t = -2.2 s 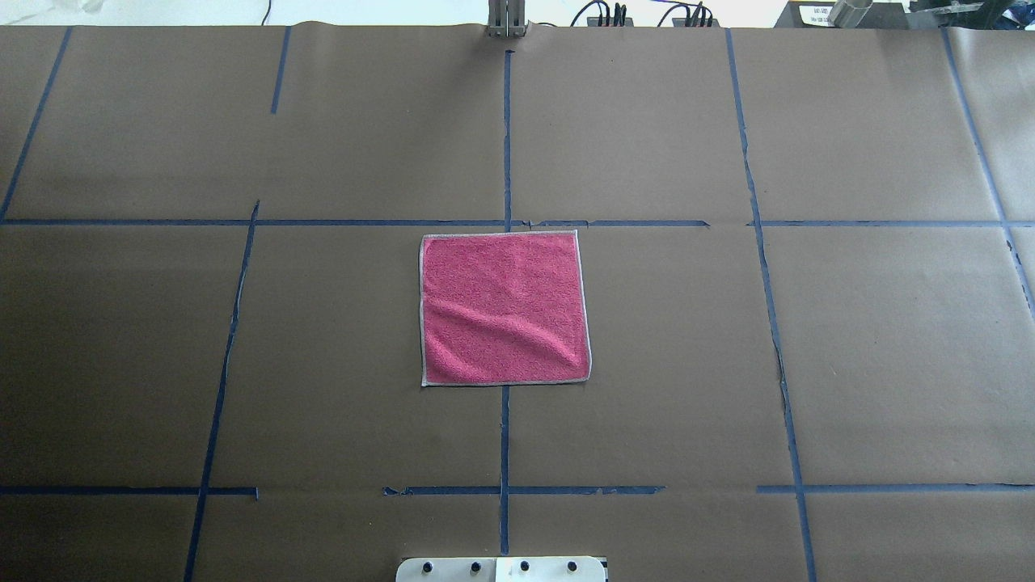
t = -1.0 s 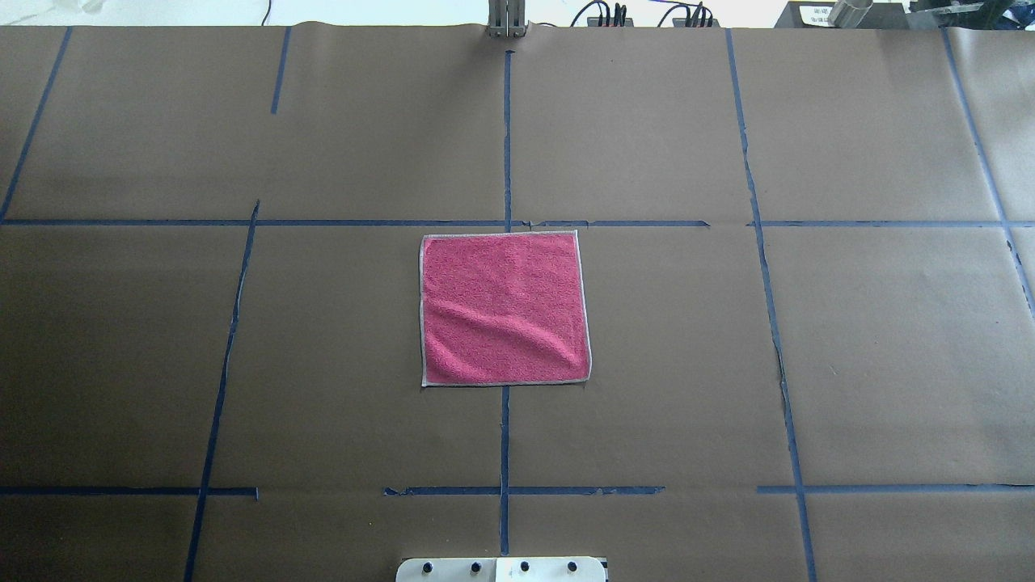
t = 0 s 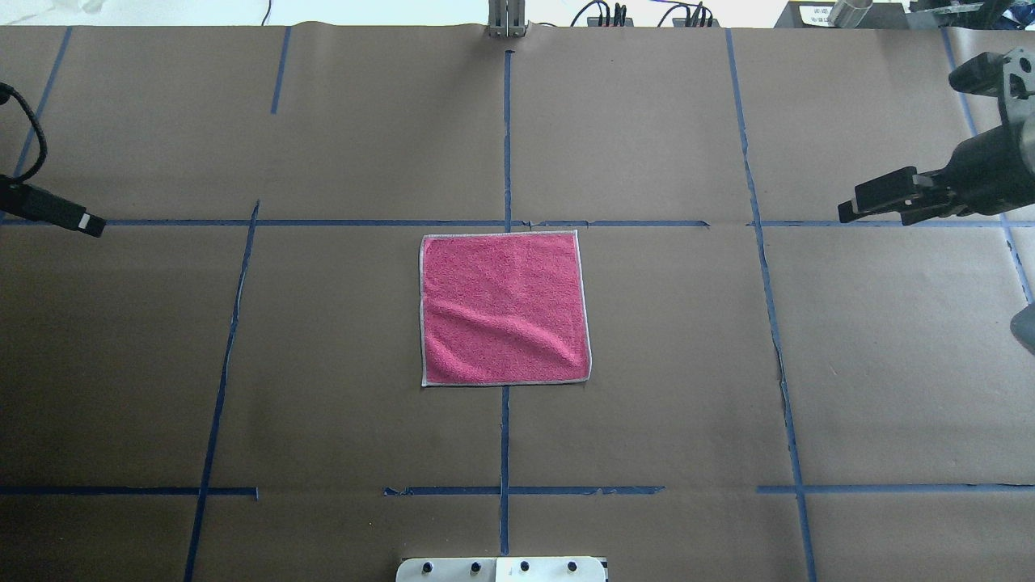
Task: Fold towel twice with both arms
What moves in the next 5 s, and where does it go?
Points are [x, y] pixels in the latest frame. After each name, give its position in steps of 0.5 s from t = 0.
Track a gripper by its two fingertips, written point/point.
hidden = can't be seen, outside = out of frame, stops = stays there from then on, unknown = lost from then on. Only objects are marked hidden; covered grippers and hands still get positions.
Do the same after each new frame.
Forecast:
robot's left gripper: [55, 216]/[108, 231] [209, 268]/[266, 264] [322, 331]/[368, 323] [344, 358]/[390, 350] [348, 361]/[395, 352] [348, 360]/[395, 352] [347, 361]/[395, 352] [347, 360]/[395, 352] [346, 360]/[395, 352] [349, 366]/[401, 357] [378, 375]/[430, 366]
robot's right gripper: [833, 220]/[890, 223] [699, 272]/[759, 287] [609, 324]/[667, 342] [575, 350]/[620, 367] [568, 367]/[610, 383] [567, 370]/[599, 383] [570, 372]/[590, 380] [573, 371]/[594, 379] [578, 369]/[591, 374] [584, 370]/[584, 370] [583, 368]/[583, 368]

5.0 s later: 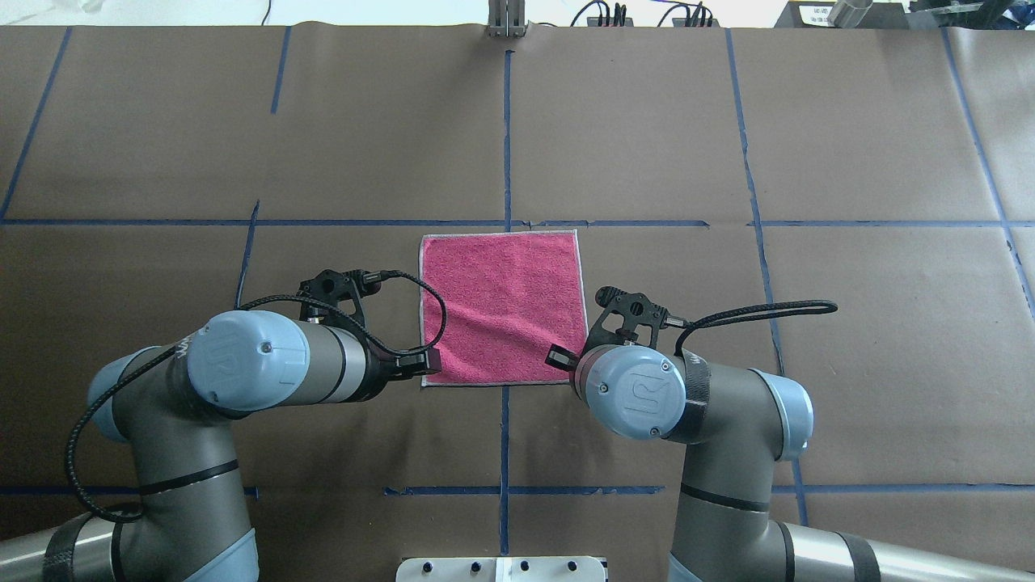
robot's left gripper: [378, 375]/[431, 366] [404, 371]/[439, 364] [412, 370]/[445, 363] [412, 371]/[444, 364] [412, 371]/[445, 364] [416, 379]/[448, 372] [417, 384]/[449, 378] [425, 383]/[441, 380] [432, 382]/[436, 381] [434, 374]/[435, 374] [425, 368]/[425, 368]

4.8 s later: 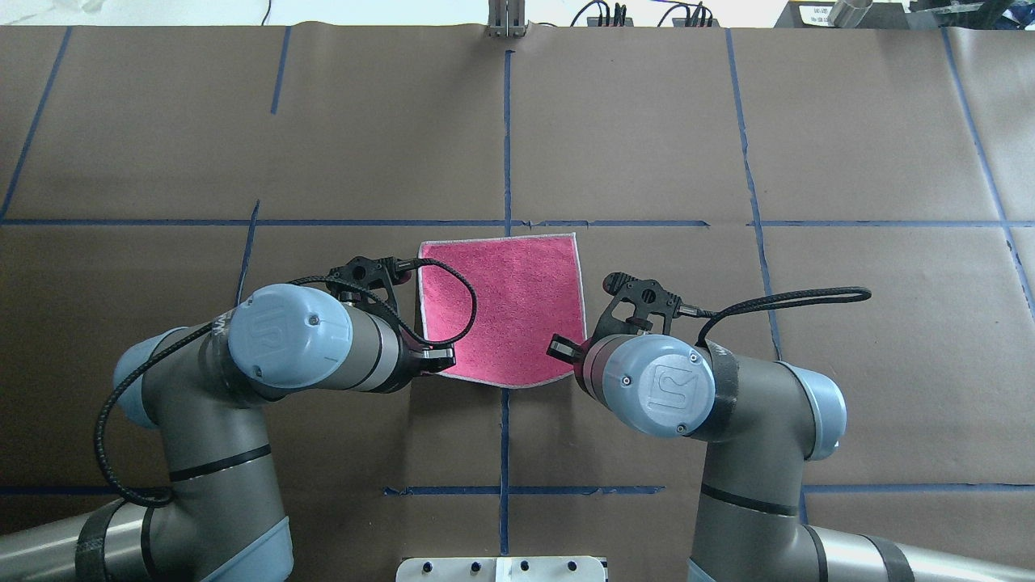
pink and gray towel: [503, 312] [501, 333] [498, 335] [497, 330] [496, 326] stops
robot's left gripper: [428, 368]/[429, 368] [418, 372]/[419, 372] [409, 354]/[410, 354] [418, 320]/[418, 320] [421, 297]/[422, 297] [422, 284]/[422, 284] [411, 274]/[420, 272] [385, 254]/[434, 250] [379, 278]/[440, 275] [393, 329]/[444, 321] [407, 343]/[440, 335]
robot's right gripper: [584, 360]/[584, 360] [587, 365]/[587, 365] [588, 373]/[588, 373] [580, 349]/[580, 349] [571, 312]/[571, 312] [566, 289]/[566, 289] [568, 277]/[576, 280] [564, 248]/[617, 263] [612, 219]/[673, 226] [690, 210]/[752, 208] [715, 217]/[777, 214]

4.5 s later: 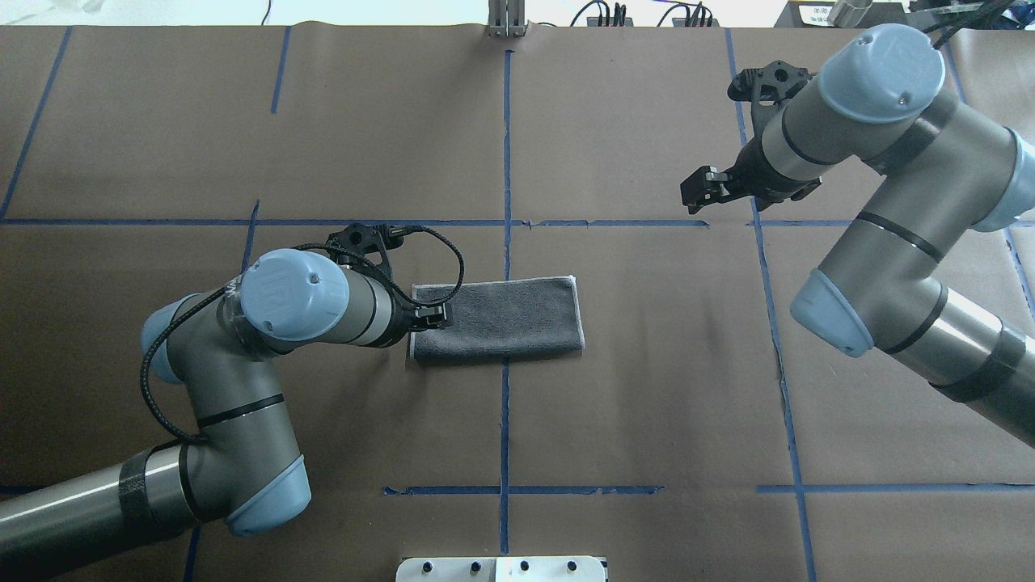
pink and gray towel: [496, 320] [496, 320] [496, 320] [496, 320] [497, 320] [500, 320] [502, 320] [520, 317] [536, 314] [544, 313] [545, 312]
robot's left gripper: [392, 329]/[444, 321] [407, 343]/[440, 335] [406, 344]/[439, 336] [407, 347]/[438, 340] [411, 350]/[439, 344] [420, 349]/[429, 347] [429, 347]/[430, 347] [466, 335]/[467, 335] [527, 313]/[528, 312] [566, 312]/[567, 312] [579, 315]/[587, 314]
robot's right gripper: [689, 210]/[751, 208] [715, 217]/[777, 214] [717, 218]/[779, 214] [717, 217]/[779, 213] [716, 216]/[779, 212] [716, 216]/[779, 213] [715, 217]/[778, 213] [717, 217]/[779, 214] [736, 216]/[798, 211] [755, 216]/[817, 212] [757, 216]/[819, 212]

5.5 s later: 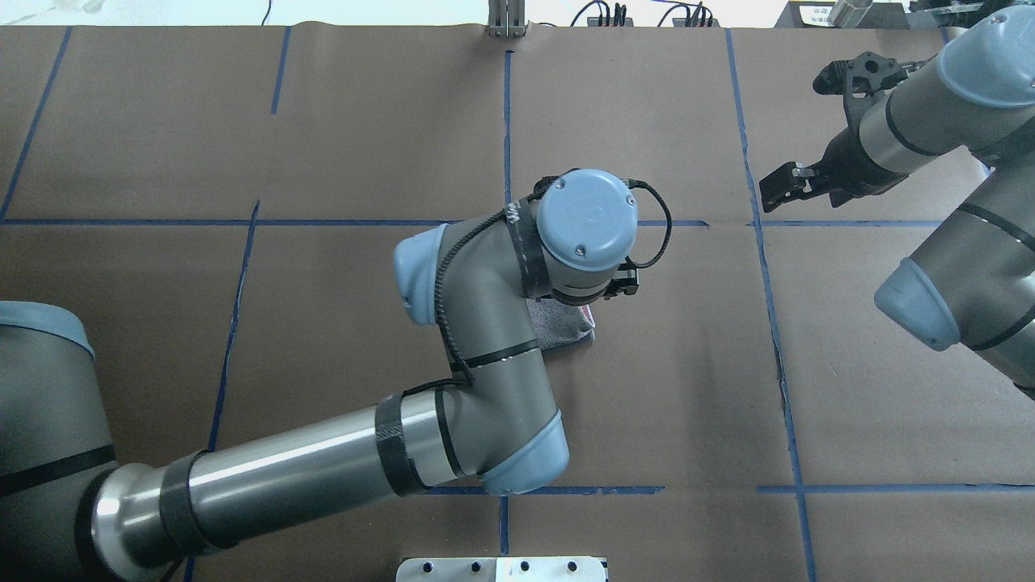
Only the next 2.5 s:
robot's left gripper: [539, 293]/[594, 292] [360, 249]/[428, 265] [84, 181]/[143, 216] outside outside outside
robot's right gripper: [766, 207]/[828, 203] [822, 195]/[884, 186] [984, 213]/outside outside outside outside

